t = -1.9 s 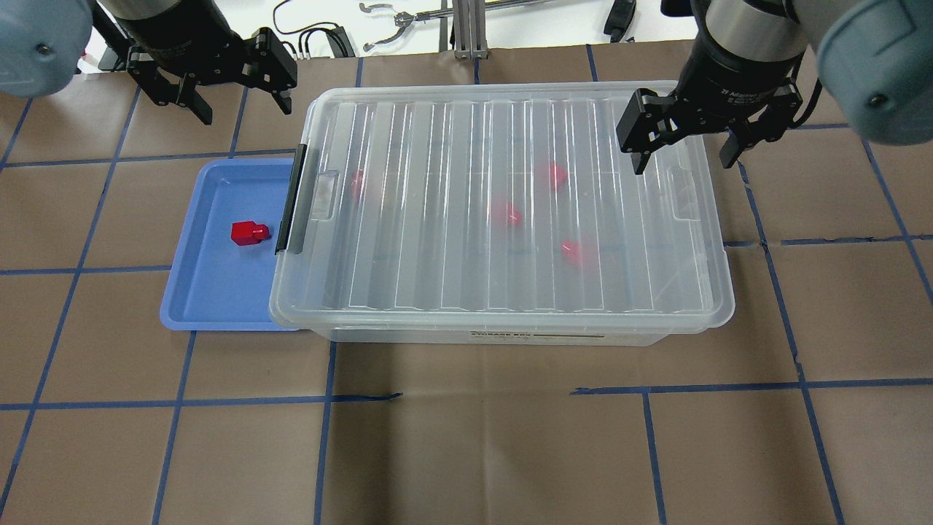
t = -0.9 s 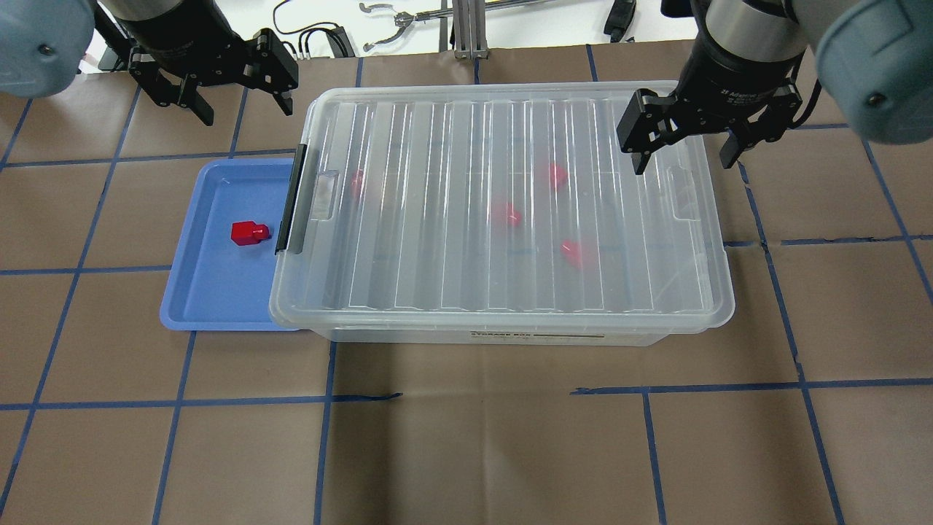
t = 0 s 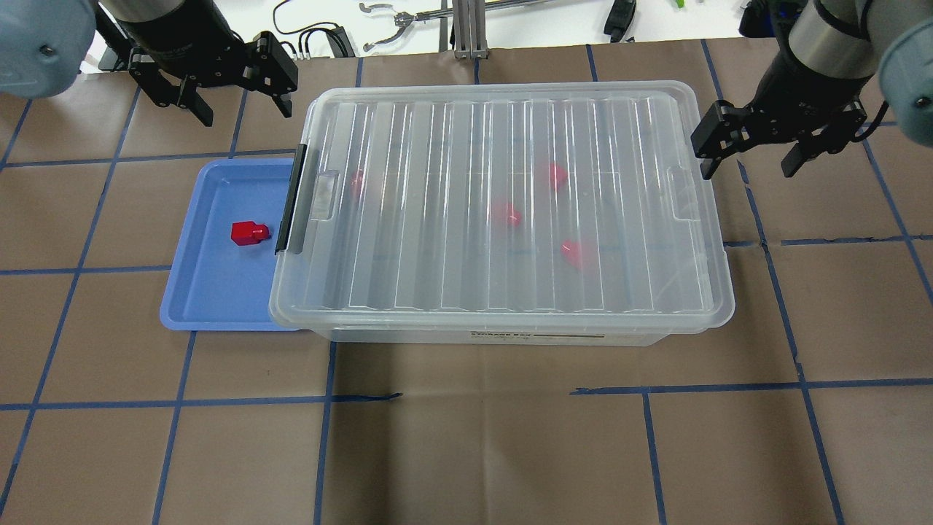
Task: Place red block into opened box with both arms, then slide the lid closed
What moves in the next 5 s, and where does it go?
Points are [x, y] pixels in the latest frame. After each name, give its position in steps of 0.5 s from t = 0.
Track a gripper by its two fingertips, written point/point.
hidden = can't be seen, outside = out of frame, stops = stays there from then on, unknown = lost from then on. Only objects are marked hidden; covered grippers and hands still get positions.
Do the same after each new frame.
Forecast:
clear plastic lid: [504, 203] [504, 203] [514, 203] [527, 202] [535, 201] [558, 201] [595, 202] [623, 203] [642, 204] [661, 205] [671, 206]
robot's left gripper: [215, 121]/[287, 112] [215, 121]/[287, 112] [215, 121]/[287, 112] [215, 121]/[287, 111] [215, 121]/[287, 111] [215, 121]/[287, 111] [215, 122]/[287, 112] [213, 125]/[286, 116] [214, 145]/[286, 137] [205, 138]/[276, 141] [185, 142]/[249, 157]
robot's right gripper: [706, 173]/[780, 172] [693, 204]/[759, 202] [703, 217]/[767, 215] [726, 215]/[789, 211] [730, 210]/[793, 205] [754, 211]/[818, 204] [792, 215]/[856, 207] [838, 218]/[903, 211] [870, 224]/outside [884, 217]/outside [870, 159]/outside

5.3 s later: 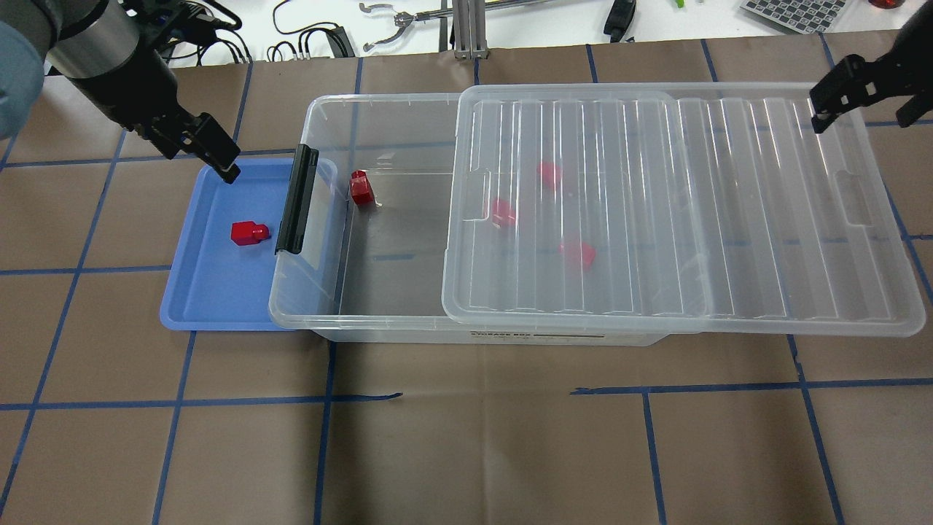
red block: [249, 233] [249, 233] [249, 233] [249, 233] [249, 233] [249, 233] [249, 232] [242, 222] [228, 183] [277, 156] [343, 191]
robot's left gripper: [178, 154]/[233, 176] [164, 177]/[203, 207] [181, 189]/[202, 228] [214, 195]/[220, 238] [234, 203]/[234, 246] [242, 210]/[241, 252] [250, 224]/[247, 254] [245, 220]/[243, 237] [224, 180]/[220, 198] [281, 154]/[277, 174] [350, 184]/[345, 203]
robot's right gripper: [820, 127]/[899, 122] [692, 103]/[775, 102] [622, 118]/[708, 119] [635, 118]/[720, 118] [636, 125]/[719, 126] [635, 129]/[717, 130] stops

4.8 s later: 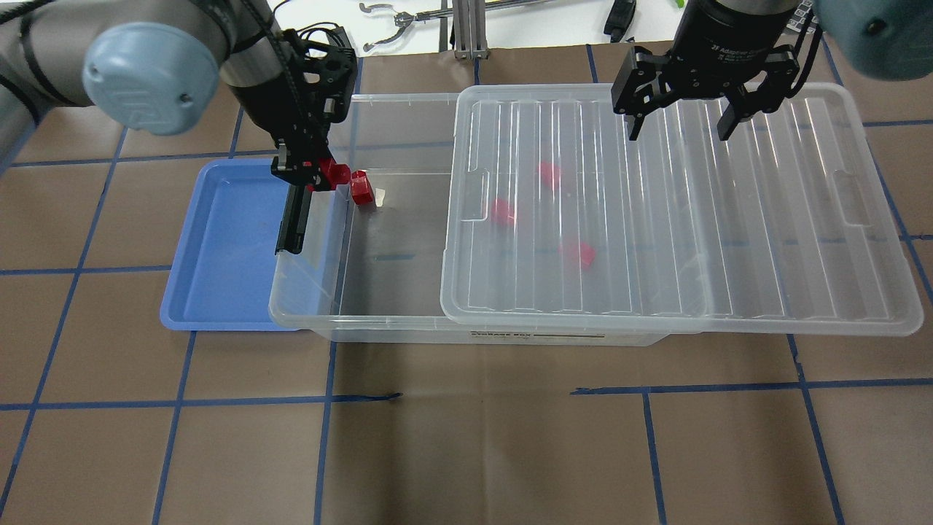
red block: [328, 174] [361, 212] [388, 228] [395, 240] stops
robot's left gripper: [328, 169]/[323, 188] [362, 207]/[358, 224] [389, 221]/[387, 238] [392, 224]/[390, 244] [371, 177]/[369, 222] [326, 125]/[341, 173] [287, 106]/[329, 142] [263, 94]/[323, 112] [237, 99]/[305, 109] [212, 108]/[281, 116] [210, 110]/[278, 118]
robot's right gripper: [635, 133]/[717, 134] [635, 133]/[717, 134] [635, 133]/[717, 134] [635, 133]/[717, 134] [635, 133]/[717, 134] [681, 124]/[763, 123] [834, 142]/[915, 142] outside outside [921, 214]/outside [884, 208]/outside

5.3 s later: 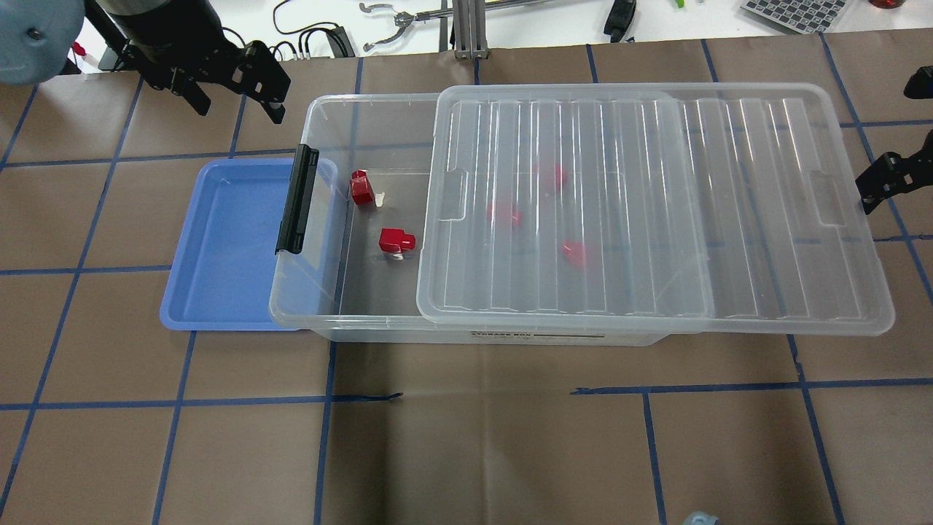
clear plastic lid: [644, 206] [625, 207] [605, 208] [587, 205] [571, 203] [554, 203] [538, 204] [524, 203] [509, 204] stops
robot's right gripper: [867, 208]/outside [846, 220]/[913, 218] [828, 219]/[894, 215] [805, 215]/[870, 208] [790, 212]/[853, 205] [771, 212]/[832, 203] [755, 212]/[815, 201] [738, 209]/[797, 200] [727, 210]/[786, 199] [738, 186]/[800, 174] [710, 143]/[783, 136]

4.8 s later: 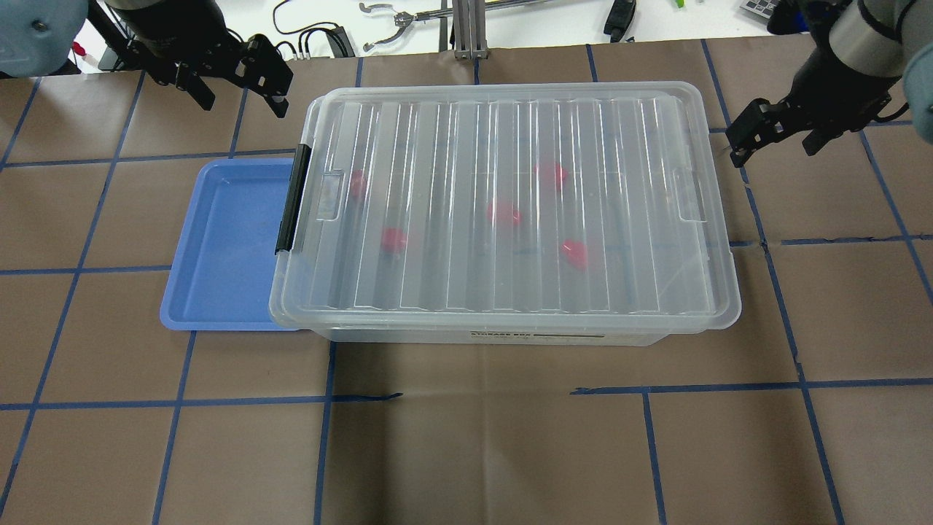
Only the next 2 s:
robot's right gripper: [736, 161]/[803, 151] [663, 137]/[740, 133] [639, 135]/[720, 132] [648, 131]/[732, 128] [639, 133]/[721, 132]

